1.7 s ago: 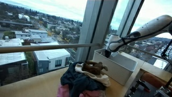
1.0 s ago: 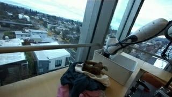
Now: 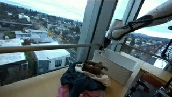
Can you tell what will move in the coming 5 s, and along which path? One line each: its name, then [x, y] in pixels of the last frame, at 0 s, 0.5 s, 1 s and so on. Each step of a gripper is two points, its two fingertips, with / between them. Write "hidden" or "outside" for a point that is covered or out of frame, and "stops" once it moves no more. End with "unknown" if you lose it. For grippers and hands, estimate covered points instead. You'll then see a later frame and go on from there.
small white cloth: [103, 51] [97, 48] [89, 64] [87, 73] [85, 72] [85, 73] [84, 74] [84, 74] stops
brown plush toy: [94, 68] [94, 68] [94, 68] [94, 68] [94, 68] [95, 68] [95, 69] [96, 70] [96, 71] stops
gripper: [102, 51]/[102, 51] [95, 47]/[95, 47] [83, 65]/[83, 65] [85, 70]/[82, 74] [87, 58]/[82, 66] [92, 58]/[88, 65] [94, 67]/[90, 76] [94, 71]/[90, 80] [93, 70]/[89, 79] [91, 70]/[86, 80] [91, 73]/[88, 82]

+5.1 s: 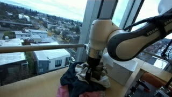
small white cloth: [84, 75] [84, 74] [84, 69] [97, 48] [110, 26] [121, 11] [121, 23] hidden hidden hidden hidden
brown plush toy: [96, 72] [96, 71] [97, 68] [109, 50] [120, 31] [130, 19] [131, 30] hidden hidden hidden hidden
cream cloth: [94, 77] [94, 76] [93, 74] [101, 58] [109, 41] [116, 30] [117, 40] hidden hidden hidden hidden
gripper: [91, 74]/[88, 81] [90, 76]/[89, 78] [90, 71]/[89, 72] [96, 44]/[95, 44] [110, 24]/[109, 24] [126, 13]/[125, 13] [126, 26]/[125, 26] [126, 32]/[124, 32] [122, 31]/[118, 31] [102, 50]/[99, 53] [92, 71]/[88, 78]

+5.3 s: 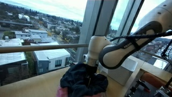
dark teal garment: [83, 81] [84, 81] [84, 81] [88, 67] [91, 53] [99, 33] [114, 15] [134, 6] [135, 10] [134, 9] [134, 6]
pink garment: [77, 92] [77, 92] [77, 92] [81, 79] [84, 67] [89, 52] [103, 33] [121, 23] [123, 26] [121, 26] [122, 22]
lilac floral garment: [102, 95] [102, 95] [102, 94] [99, 83] [96, 72] [99, 56] [110, 41] [127, 33] [130, 35] [127, 34] [128, 30]
gripper: [90, 80]/[86, 88] [89, 83]/[87, 89] [88, 84]/[88, 85] [89, 76]/[89, 77] [92, 55]/[92, 55] [100, 33]/[100, 33] [116, 12]/[116, 12] [136, 4]/[136, 4] [135, 9]/[135, 9] [134, 8]/[134, 8] [134, 5]/[134, 5]

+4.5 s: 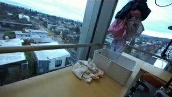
dark teal garment: [134, 9] [134, 7] [135, 4] [133, 5] [129, 8] [125, 18] [121, 33] [120, 46] [120, 54] [119, 59] [119, 61]
pink garment: [121, 26] [122, 22] [123, 19] [122, 19] [117, 23] [114, 33] [112, 47] [114, 56] [118, 60] hidden hidden
lilac floral garment: [127, 34] [128, 31] [128, 28] [126, 29] [121, 32] [118, 42] [119, 53] [121, 61] [124, 65] hidden hidden
gripper: [134, 8]/[134, 8] [134, 5]/[134, 5] [135, 2]/[135, 2] [136, 2]/[136, 2] [130, 6]/[130, 6] [126, 15]/[126, 15] [121, 32]/[121, 32] [122, 45]/[122, 45] [122, 53]/[121, 53] [120, 47]/[118, 48] [112, 37]/[110, 39]

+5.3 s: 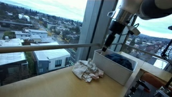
off-white towel: [84, 70] [84, 70] [83, 72] [82, 74] [82, 75] [85, 70] [93, 55] [103, 45] [113, 49] [114, 54] [115, 54]
peach cloth: [97, 74] [97, 74] [97, 76] [97, 79] [97, 80] [99, 73] [104, 57] [113, 48] [124, 53] [123, 60] [123, 60]
gripper: [105, 47]/[103, 51] [98, 64]/[97, 70] [94, 68]/[92, 74] [93, 75]/[91, 81] [92, 82]/[92, 84] [94, 76]/[94, 76] [100, 51]/[100, 51] [114, 35]/[114, 35] [122, 46]/[122, 46] [123, 54]/[122, 55] [122, 46]/[120, 47]

